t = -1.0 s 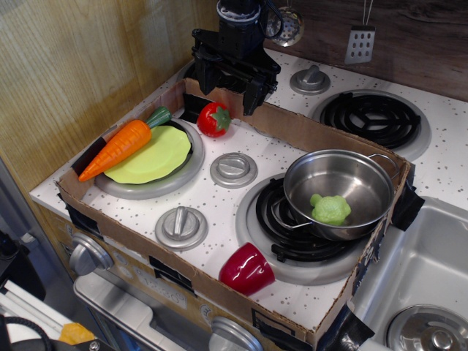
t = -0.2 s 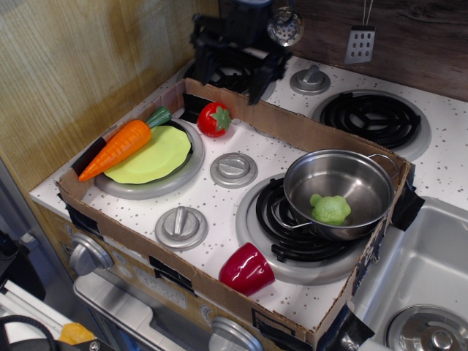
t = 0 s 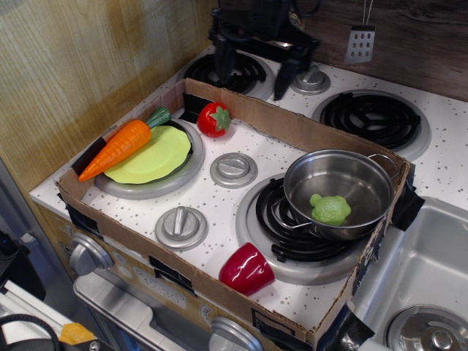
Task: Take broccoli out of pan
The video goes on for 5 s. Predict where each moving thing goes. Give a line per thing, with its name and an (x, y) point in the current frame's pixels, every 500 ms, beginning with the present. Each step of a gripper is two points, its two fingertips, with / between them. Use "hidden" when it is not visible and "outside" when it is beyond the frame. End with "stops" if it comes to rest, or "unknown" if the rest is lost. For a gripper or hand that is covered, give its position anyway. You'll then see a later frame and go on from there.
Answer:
green toy broccoli: (330, 209) (330, 209) (330, 209) (330, 209) (330, 209) (330, 210) (333, 210) (337, 209) (339, 199) (297, 165) (209, 159)
black robot gripper: (223, 84)/(278, 99) (235, 114)/(295, 116) (252, 160)/(314, 157) (274, 188)/(337, 187) (291, 202)/(354, 202) (298, 208)/(361, 205) (309, 214)/(371, 209) (314, 216)/(363, 212) (317, 204)/(363, 199) (274, 171)/(321, 164) (188, 163)/(234, 159)

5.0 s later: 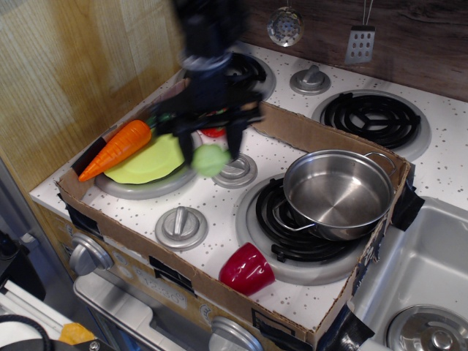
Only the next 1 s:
green toy broccoli: (209, 159) (206, 195) (215, 197)
black robot gripper: (188, 163)/(234, 159) (185, 194)/(231, 188) (187, 167)/(244, 164)

